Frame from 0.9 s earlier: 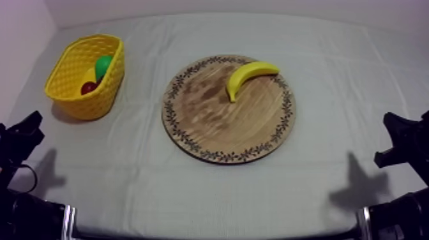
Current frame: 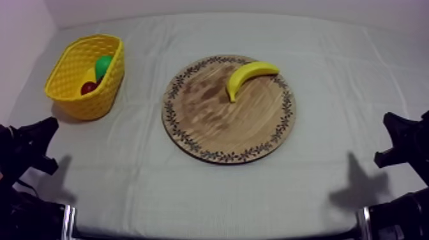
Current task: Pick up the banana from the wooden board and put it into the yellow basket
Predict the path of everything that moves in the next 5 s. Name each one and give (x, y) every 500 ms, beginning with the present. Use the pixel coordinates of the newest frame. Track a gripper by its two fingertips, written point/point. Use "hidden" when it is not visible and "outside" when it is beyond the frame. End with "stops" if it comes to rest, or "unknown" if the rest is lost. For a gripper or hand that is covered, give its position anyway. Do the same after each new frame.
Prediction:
robot's left gripper: (59, 124)/(59, 124) (62, 103)/(62, 103) (92, 54)/(92, 54) (160, 33)/(160, 33) (232, 38)/(232, 38) (222, 30)/(241, 48) (225, 38)/(253, 66) (231, 54)/(257, 79) (232, 58)/(256, 81) (235, 67)/(252, 84) (238, 67)/(247, 75)

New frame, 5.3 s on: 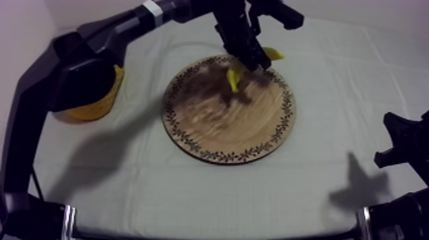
yellow banana: (250, 60) (240, 32) (179, 16) (104, 20) (63, 27) (76, 56) (81, 74) (79, 77) stops
robot's left gripper: (238, 58)/(248, 66) (233, 31)/(246, 39) (167, 23)/(180, 26) (90, 29)/(103, 29) (56, 38)/(68, 35) (71, 66)/(83, 64) (69, 74)/(96, 73) (61, 57)/(90, 56) (48, 57)/(65, 56) (44, 108)/(45, 108) (42, 119)/(42, 119)

